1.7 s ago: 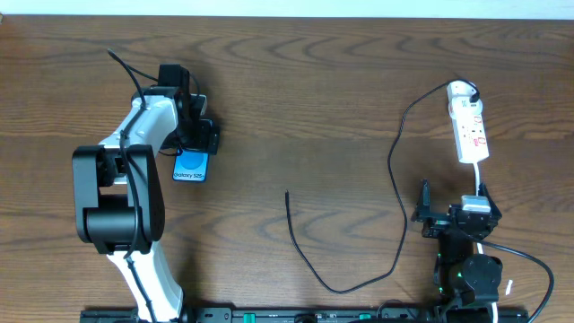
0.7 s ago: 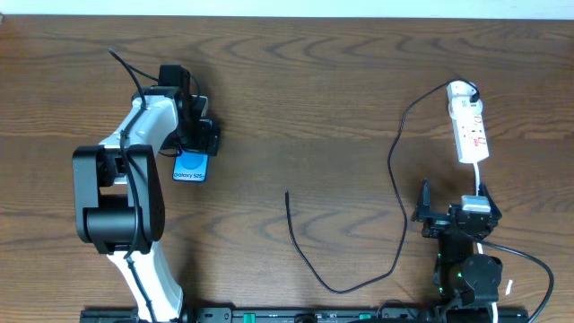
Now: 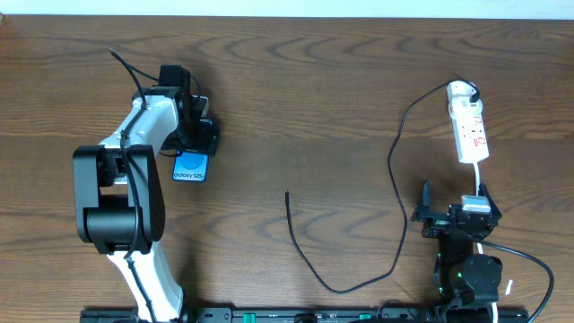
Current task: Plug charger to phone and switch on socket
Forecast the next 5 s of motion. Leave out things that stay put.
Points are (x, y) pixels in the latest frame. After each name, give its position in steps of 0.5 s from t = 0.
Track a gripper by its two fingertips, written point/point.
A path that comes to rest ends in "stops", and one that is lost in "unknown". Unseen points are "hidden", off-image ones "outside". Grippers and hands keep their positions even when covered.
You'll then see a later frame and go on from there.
blue-screen Galaxy smartphone: (193, 150) (193, 150) (194, 150) (194, 150) (194, 150) (194, 150) (194, 150) (194, 151) (190, 148) (209, 136) (235, 125)
robot's left gripper: (182, 145)/(215, 151) (182, 145)/(214, 151) (182, 147)/(213, 152) (182, 147)/(213, 152) (184, 147)/(211, 152) (184, 147)/(211, 152) (184, 147)/(211, 152) (183, 147)/(211, 153) (180, 144)/(208, 150) (200, 136)/(227, 139) (242, 128)/(259, 118)

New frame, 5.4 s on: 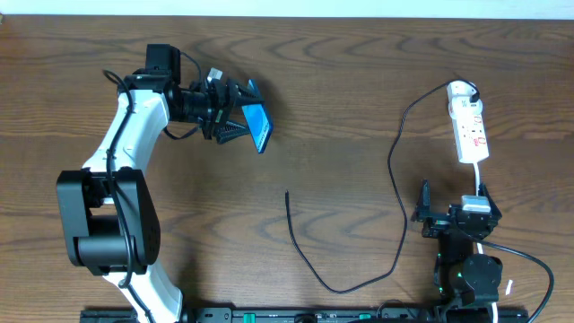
blue-screen Galaxy smartphone: (257, 116) (263, 111) (265, 107) stops
robot's left gripper: (253, 127)/(264, 102) (262, 125)/(266, 91) stops

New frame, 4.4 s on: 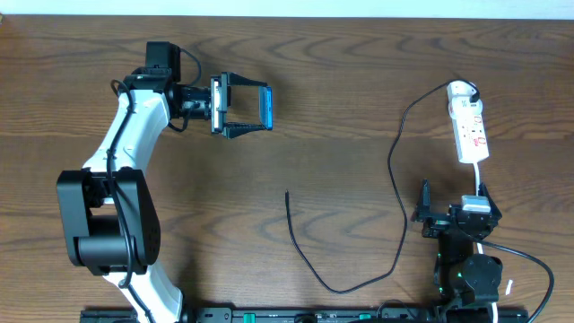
blue-screen Galaxy smartphone: (265, 108) (264, 109) (261, 90) (281, 82) (277, 78) stops
robot's left gripper: (265, 125)/(267, 88) (263, 125)/(266, 90) (261, 104)/(266, 74) (277, 94)/(287, 69) (274, 91)/(284, 66) stops
robot's right gripper: (426, 182)/(478, 185) (426, 182)/(478, 185) (426, 182)/(478, 185) (426, 182)/(478, 185) (426, 182)/(478, 185) (426, 182)/(478, 185) (418, 179)/(468, 179) (411, 179)/(461, 176) (389, 151)/(434, 140) (364, 137)/(399, 122) (358, 124)/(390, 104)

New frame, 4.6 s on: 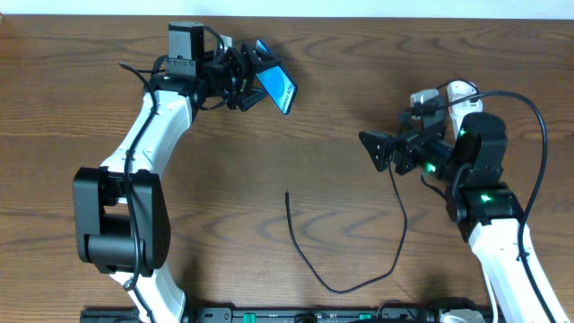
blue-screen Galaxy smartphone: (275, 76) (275, 76) (274, 76) (273, 76) (273, 75) (275, 75) (283, 75) (287, 75) (298, 76) (306, 75) (316, 75)
robot's left gripper: (272, 89)/(282, 64) (272, 90)/(282, 64) (271, 89)/(281, 63) (270, 88)/(280, 62) (270, 88)/(280, 62) (271, 89)/(282, 62) (280, 90)/(290, 62) (285, 91)/(294, 62) (294, 95)/(304, 66) (307, 95)/(317, 67) (316, 96)/(326, 67)
robot's right gripper: (361, 133)/(395, 117) (358, 121)/(390, 102) (350, 112)/(378, 95) (337, 106)/(360, 88) (315, 107)/(338, 84) (298, 109)/(326, 87) (293, 107)/(324, 87) (294, 104)/(326, 88) (295, 102)/(327, 87) (296, 101)/(328, 87) (302, 97)/(327, 88)

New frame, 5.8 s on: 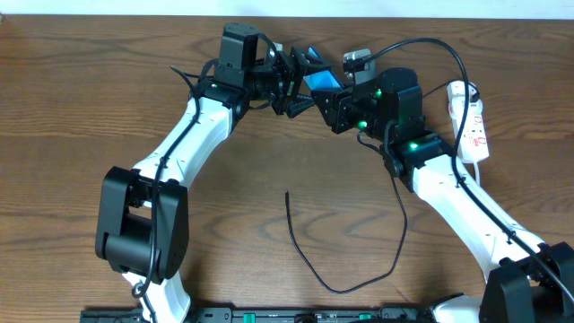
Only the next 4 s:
blue-screen Galaxy smartphone: (324, 80) (325, 86) (326, 92) (330, 89) (338, 73) (346, 58) (339, 51) (310, 57) (291, 62)
robot's left gripper: (323, 100)/(334, 71) (323, 100)/(334, 71) (322, 101)/(334, 70) (330, 93)/(343, 58) (327, 78)/(336, 45) (306, 68)/(312, 33) (291, 61)/(295, 25) (289, 57)/(293, 21) (286, 54)/(290, 17)
robot's right gripper: (312, 93)/(325, 89) (325, 88)/(325, 88) (325, 88)/(325, 88) (329, 79)/(329, 79) (363, 69)/(363, 69) (362, 61)/(362, 61) (341, 54)/(341, 54) (310, 63)/(310, 63) (299, 67)/(299, 67)

